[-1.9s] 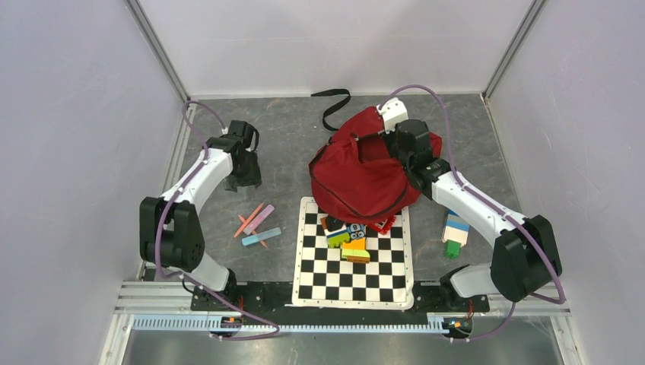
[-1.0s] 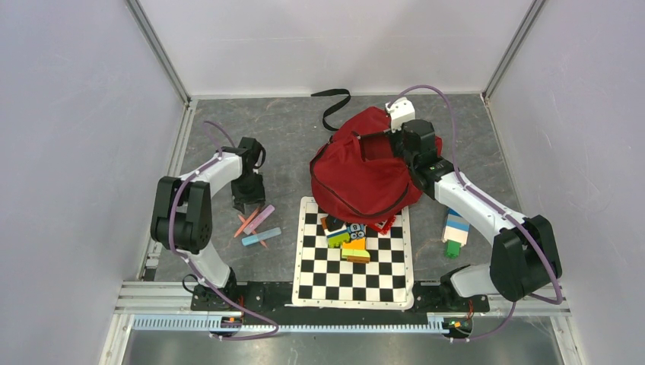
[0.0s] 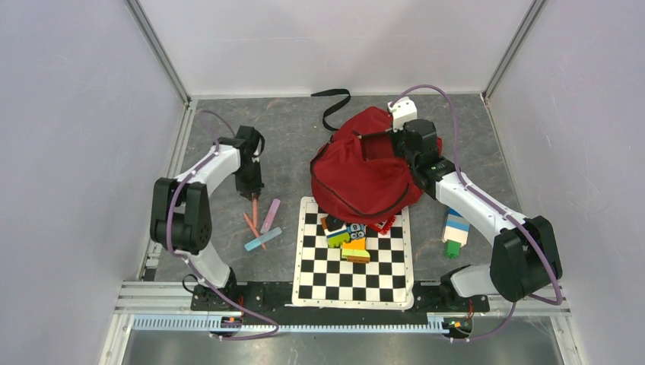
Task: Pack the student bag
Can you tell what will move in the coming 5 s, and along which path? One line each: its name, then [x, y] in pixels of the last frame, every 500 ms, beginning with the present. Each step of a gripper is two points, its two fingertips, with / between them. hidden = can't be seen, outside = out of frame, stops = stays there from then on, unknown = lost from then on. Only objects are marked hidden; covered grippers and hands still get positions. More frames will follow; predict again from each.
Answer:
orange pen: [255, 210] [327, 159] [376, 151] [380, 156] [380, 148] stops
robot's left gripper: [253, 199]/[257, 199] [327, 146]/[329, 145] [375, 145]/[377, 142] [380, 154]/[381, 151] [376, 144]/[377, 141] [372, 138]/[375, 129] [369, 144]/[377, 128] [323, 142]/[345, 144] [257, 207]/[282, 204] [261, 214]/[279, 211] [266, 214]/[276, 212]

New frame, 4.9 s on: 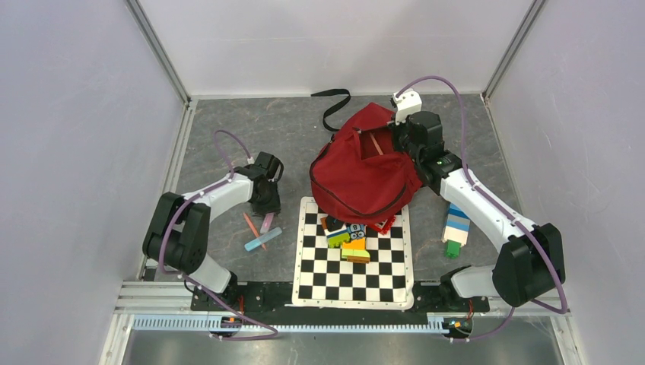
pink highlighter: [269, 216] [273, 213] [308, 153] [365, 160] [381, 152] [382, 141] [385, 138] [380, 145] stops
robot's left gripper: [265, 215]/[276, 213] [270, 210]/[276, 209] [307, 152]/[313, 149] [364, 160]/[369, 156] [382, 155]/[386, 151] [380, 137]/[383, 132] [383, 134]/[387, 127] [372, 143]/[384, 131] [313, 153]/[330, 147] [242, 210]/[259, 197] [246, 226]/[253, 219]

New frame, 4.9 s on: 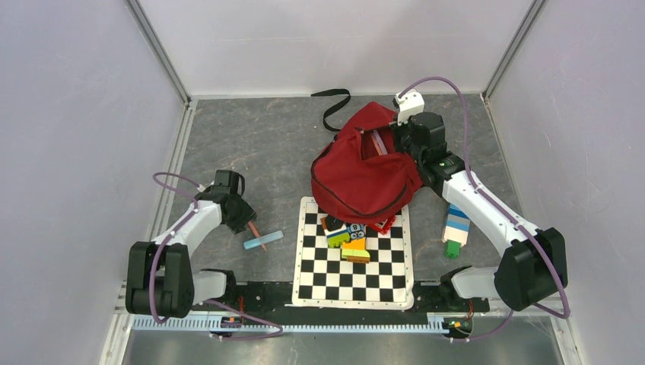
orange pen: [255, 231] [257, 230] [256, 222] [247, 187] [302, 160] [367, 155] [380, 154] [384, 146] [385, 142] [380, 147] [378, 147]
light blue highlighter: [263, 240] [265, 238] [267, 229] [266, 213] [260, 217] stops
robot's left gripper: [245, 227]/[253, 219] [251, 221]/[251, 221] [246, 214]/[247, 213] [234, 173]/[234, 172] [286, 144]/[286, 143] [364, 144]/[364, 144] [378, 148]/[378, 148] [374, 133]/[374, 133] [374, 127]/[375, 127] [363, 139]/[376, 124] [288, 144]/[311, 129]

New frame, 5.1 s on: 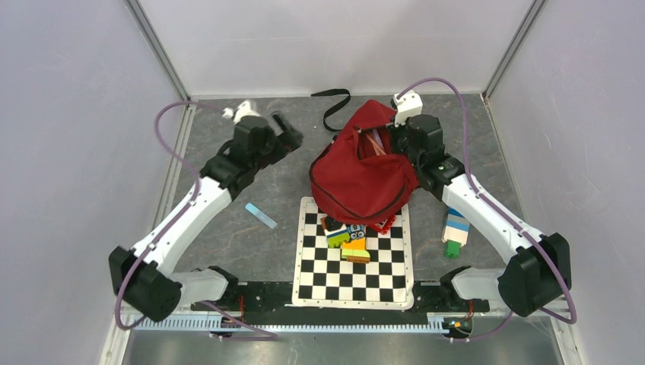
light blue highlighter: [261, 215] [261, 215] [260, 216] [261, 213] [274, 202] [344, 161] [368, 160] [379, 141] [382, 138] [381, 140] [379, 148]
robot's left gripper: [278, 149]/[301, 134] [236, 216]/[257, 202] [247, 222]/[262, 211] [254, 214]/[259, 211] [263, 195]/[269, 191] [343, 155]/[348, 152] [369, 160]/[373, 157] [378, 131]/[382, 127] [378, 132]/[382, 128] [368, 134]/[381, 124] [333, 123]/[349, 113]

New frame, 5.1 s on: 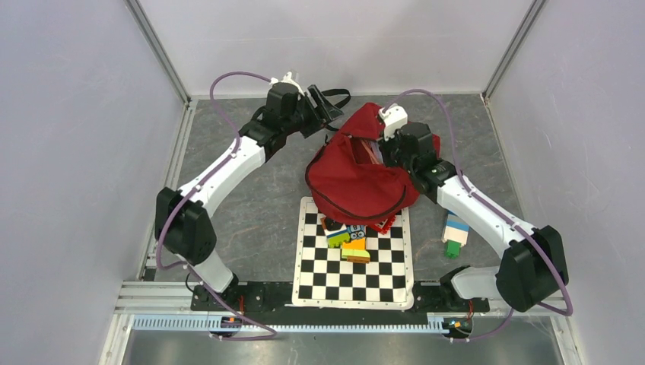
robot's left gripper: [327, 124]/[343, 114] [313, 132]/[329, 119] [310, 142]/[325, 131] [319, 153]/[329, 145] [326, 151]/[330, 148] [325, 154]/[325, 154] [322, 154]/[322, 154] [318, 153]/[318, 153] [316, 150]/[316, 150] stops
robot's right gripper: [379, 147]/[379, 147] [368, 168]/[375, 163] [341, 121]/[351, 116] [334, 129]/[342, 126] [335, 137]/[337, 136] [339, 134]/[339, 134] [350, 148]/[350, 148] [359, 155]/[359, 155] [373, 157]/[373, 157] [387, 164]/[387, 164] [396, 167]/[396, 167]

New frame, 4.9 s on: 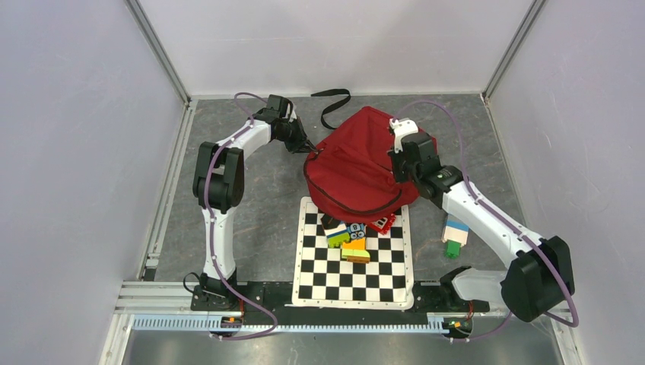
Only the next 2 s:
robot's left gripper: [313, 150]/[313, 150] [313, 150]/[313, 150] [289, 150]/[308, 139] [261, 134]/[284, 125] [224, 138]/[251, 128]
robot's right gripper: [396, 167]/[396, 167] [400, 170]/[400, 170] [388, 171]/[411, 165] [411, 150]/[438, 147] [441, 150]/[472, 150]

